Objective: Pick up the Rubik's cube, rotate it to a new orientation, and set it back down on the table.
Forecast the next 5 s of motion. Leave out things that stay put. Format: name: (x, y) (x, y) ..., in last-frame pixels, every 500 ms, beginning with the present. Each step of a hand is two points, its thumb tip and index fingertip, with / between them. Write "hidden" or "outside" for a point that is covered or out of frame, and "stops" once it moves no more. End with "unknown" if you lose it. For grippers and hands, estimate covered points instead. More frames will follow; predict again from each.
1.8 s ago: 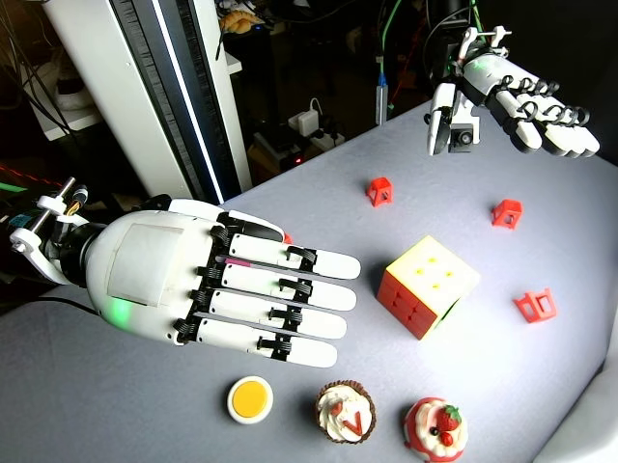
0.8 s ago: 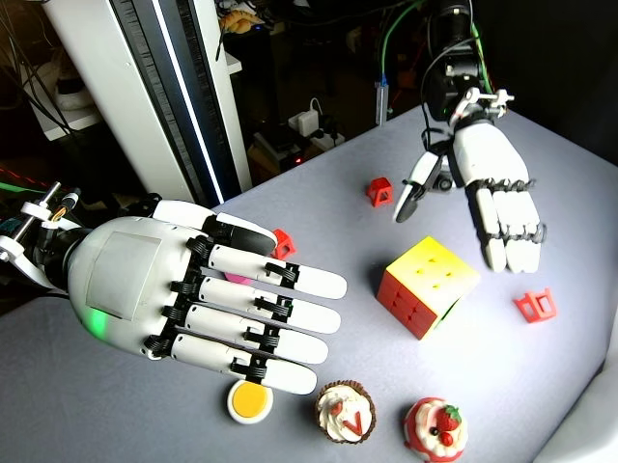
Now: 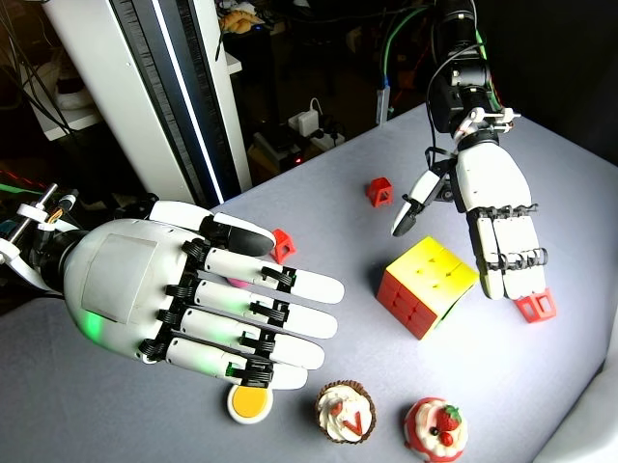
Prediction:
Rubik's cube: (427, 287) (427, 287) (427, 287) (427, 287) (426, 283) (425, 268) (422, 247) (414, 228) (419, 214) (422, 210) (423, 210)
left robot hand: (275, 244)/(344, 292) (276, 243)/(345, 292) (276, 242)/(345, 294) (277, 242)/(345, 296) (278, 243)/(345, 294) (284, 246)/(355, 294) (299, 258)/(375, 302) (328, 234)/(413, 270) (349, 222)/(441, 251) (356, 219)/(450, 244) (359, 212)/(453, 231)
right robot hand: (395, 235)/(494, 298) (396, 245)/(492, 314) (396, 256)/(489, 326) (393, 261)/(475, 325) (391, 259)/(458, 316) (390, 238)/(450, 300) (388, 205)/(443, 280) (379, 187)/(435, 260) (386, 171)/(447, 235) (389, 165)/(453, 223) (390, 166)/(455, 223)

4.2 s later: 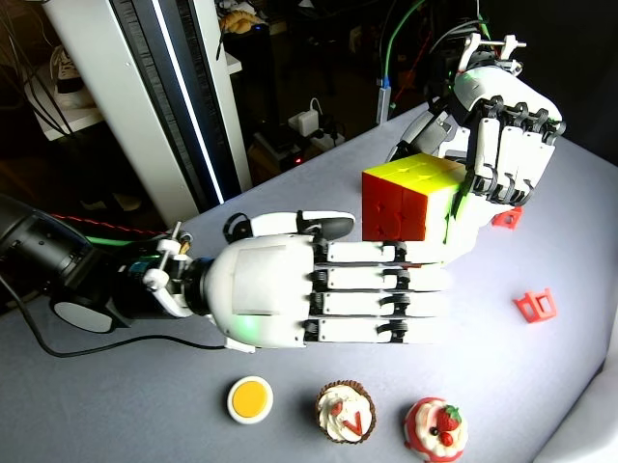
Rubik's cube: (421, 209) (422, 210) (423, 210) (425, 213) (426, 217) (427, 222) (427, 229) (430, 237) (425, 255) (418, 275) (419, 285)
left robot hand: (354, 223)/(448, 252) (357, 216)/(451, 238) (360, 209)/(454, 225) (363, 205)/(447, 213) (367, 202)/(431, 200) (370, 199)/(416, 188) (362, 194)/(400, 179) (340, 175)/(401, 179) (325, 157)/(422, 158) stops
right robot hand: (388, 165)/(451, 224) (389, 165)/(454, 223) (391, 166)/(457, 222) (394, 166)/(458, 224) (398, 167)/(458, 229) (402, 168)/(458, 233) (401, 174)/(456, 240) (402, 187)/(458, 258) (410, 207)/(436, 295) (404, 236)/(435, 300) (399, 240)/(474, 306)

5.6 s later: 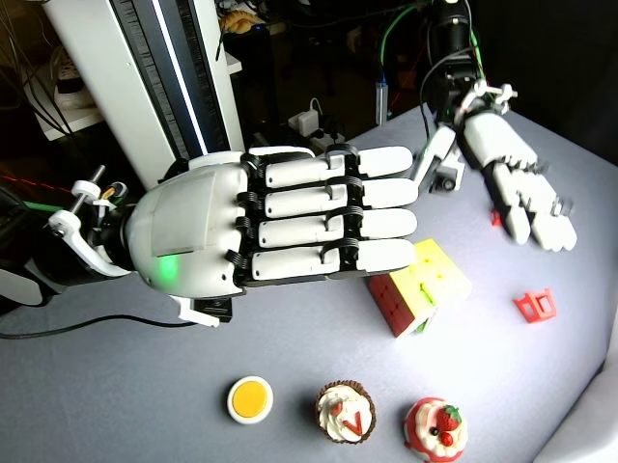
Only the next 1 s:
left robot hand: (314, 154)/(412, 157) (288, 143)/(380, 150) (251, 72)/(336, 65)
right robot hand: (410, 191)/(520, 243) (421, 125)/(558, 138) (428, 81)/(563, 52)

